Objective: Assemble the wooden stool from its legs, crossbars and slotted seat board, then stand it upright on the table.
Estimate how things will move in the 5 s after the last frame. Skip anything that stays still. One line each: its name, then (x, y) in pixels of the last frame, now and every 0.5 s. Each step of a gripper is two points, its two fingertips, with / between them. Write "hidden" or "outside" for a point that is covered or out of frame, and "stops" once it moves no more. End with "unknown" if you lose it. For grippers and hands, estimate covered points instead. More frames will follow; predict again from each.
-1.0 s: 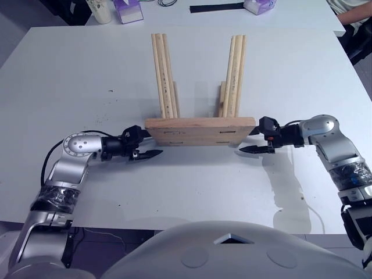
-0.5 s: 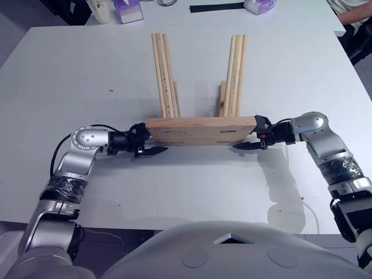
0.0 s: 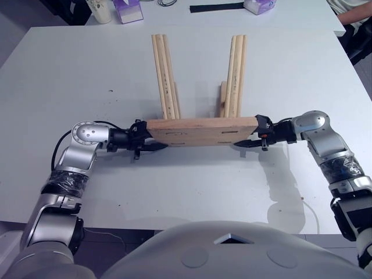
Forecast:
wooden stool: (201, 105) (205, 98) (202, 82) (198, 66) (192, 57) (182, 58) (171, 61) (171, 62) (178, 65) stops
left gripper: (169, 145)/(167, 136) (160, 144)/(157, 135) (152, 104)/(151, 104) (145, 64)/(146, 73) (134, 39)/(137, 55) (118, 36)/(125, 55) (100, 32)/(110, 56) (78, 17)/(83, 45) (23, 1)/(15, 25) outside outside
right gripper: (233, 144)/(235, 134) (252, 139)/(256, 129) (252, 100)/(252, 100) (252, 61)/(249, 72) (258, 36)/(252, 54) (271, 30)/(263, 53) (283, 22)/(275, 49) (282, 10)/(283, 34) (272, 12)/(295, 18) (248, 0)/(273, 0) (237, 0)/(262, 0)

